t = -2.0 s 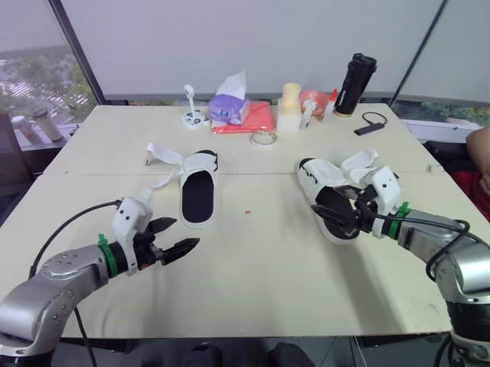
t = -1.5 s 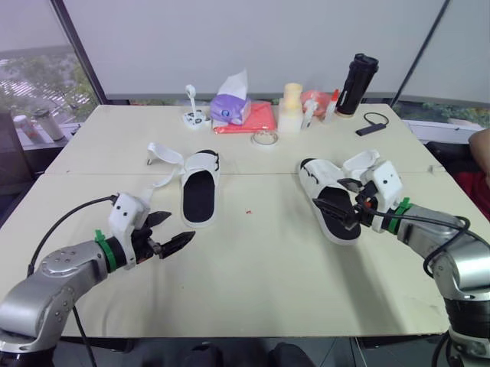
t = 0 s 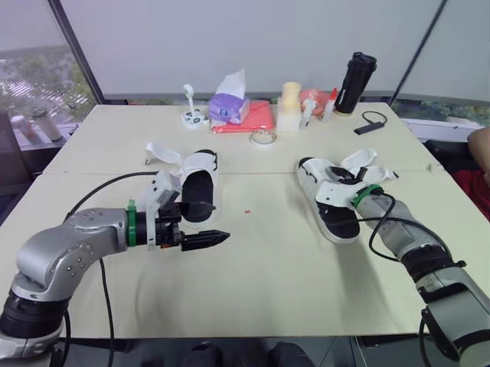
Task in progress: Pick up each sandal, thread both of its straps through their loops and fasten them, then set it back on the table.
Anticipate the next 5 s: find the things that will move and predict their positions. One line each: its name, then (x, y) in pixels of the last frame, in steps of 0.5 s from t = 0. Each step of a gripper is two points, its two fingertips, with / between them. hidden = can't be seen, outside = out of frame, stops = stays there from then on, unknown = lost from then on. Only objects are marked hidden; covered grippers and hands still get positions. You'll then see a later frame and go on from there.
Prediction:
white and black sandal: (333, 194) (318, 199) (286, 233) (287, 239) (289, 240) (292, 241) (291, 238) (289, 235) stops
left gripper: (216, 207)/(230, 235) (213, 209)/(227, 236) (218, 217)/(232, 244) (218, 218)/(232, 244) (219, 228)/(226, 244) (231, 226)/(232, 229) (253, 242)/(254, 245) (258, 251)/(258, 256) (253, 236)/(253, 240) (256, 225)/(257, 229) (257, 223)/(258, 227)
right gripper: (328, 167)/(321, 182) (302, 181)/(300, 195) (271, 234)/(276, 241) (267, 229)/(277, 241) (296, 213)/(299, 235) (332, 180)/(321, 208) (341, 174)/(318, 192) (329, 180)/(309, 197) (314, 174)/(297, 194) (312, 174)/(295, 192) (308, 177)/(296, 193)

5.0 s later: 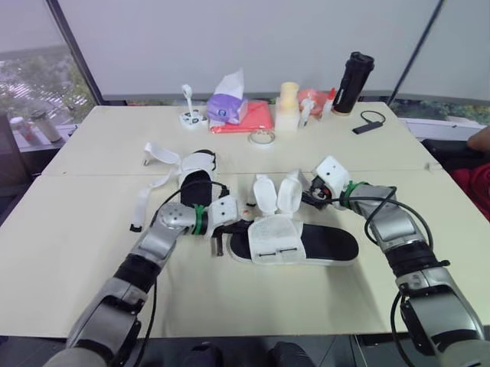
left gripper: (257, 223)/(258, 227) (263, 236)/(263, 241) (263, 239)/(263, 244) (261, 238)/(261, 243) (261, 237)/(261, 243) (262, 238)/(262, 243) stops
right gripper: (308, 177)/(296, 193) (305, 176)/(301, 182) (298, 162)/(296, 165) (284, 191)/(284, 196) (283, 216)/(283, 221) (293, 216)/(292, 219) (293, 211)/(279, 227) (279, 224)/(270, 260) (283, 261)/(284, 297) (273, 275)/(269, 287) (266, 275)/(263, 277)

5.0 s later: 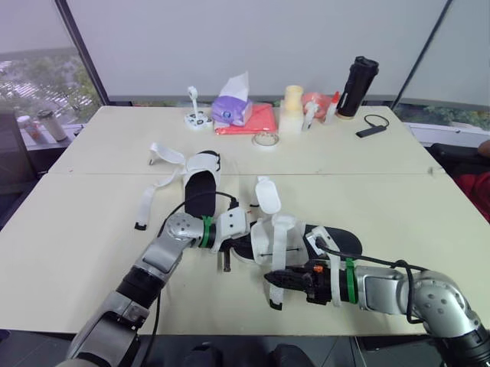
white and black sandal: (291, 242) (292, 240) (293, 238) (295, 238) (295, 240) (297, 241) (296, 242) (296, 242) (296, 243) (297, 243) (299, 247)
right gripper: (266, 275)/(263, 277) (274, 259)/(271, 260) (282, 230)/(280, 231) (288, 220)/(286, 222) (286, 234)/(285, 236) (297, 229)/(289, 241) (300, 269)/(290, 290) (303, 269)/(289, 289) (296, 285)/(288, 296) (288, 308)/(286, 310) (286, 340)/(284, 343)

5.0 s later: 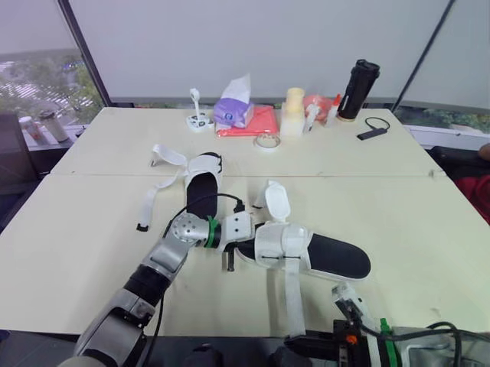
right gripper: (286, 340)/(284, 343) (281, 239)/(279, 241) (291, 206)/(289, 207) (285, 216)/(284, 217) (285, 227)/(283, 230) (284, 225)/(282, 226) (281, 224)/(279, 226) (274, 226)/(273, 227) (284, 204)/(282, 206) (303, 193)/(302, 195) (309, 203)/(307, 205)

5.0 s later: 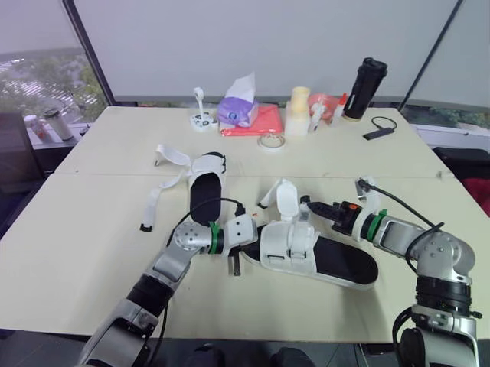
right gripper: (309, 203)/(307, 205) (312, 219)/(310, 221) (310, 212)/(307, 215) (317, 189)/(311, 190) (299, 188)/(290, 182) (280, 188)/(269, 174) (274, 186)/(268, 181) (284, 171)/(279, 168) (290, 199)/(279, 187) (276, 189)/(266, 178) (263, 178)/(260, 176)

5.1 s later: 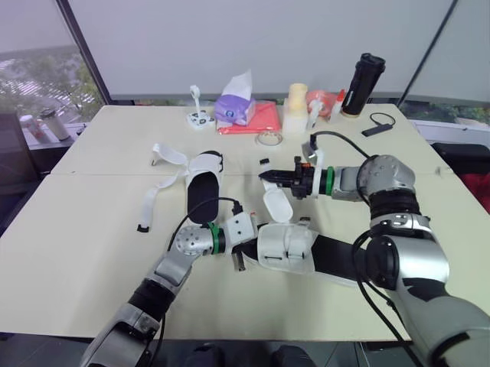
right gripper: (261, 176)/(259, 176) (260, 190)/(257, 192) (270, 212)/(266, 242) (320, 203)/(306, 242) (319, 237)/(302, 266) (289, 273)/(276, 301) (279, 266)/(266, 287) (278, 251)/(268, 264) (276, 237)/(271, 241) stops

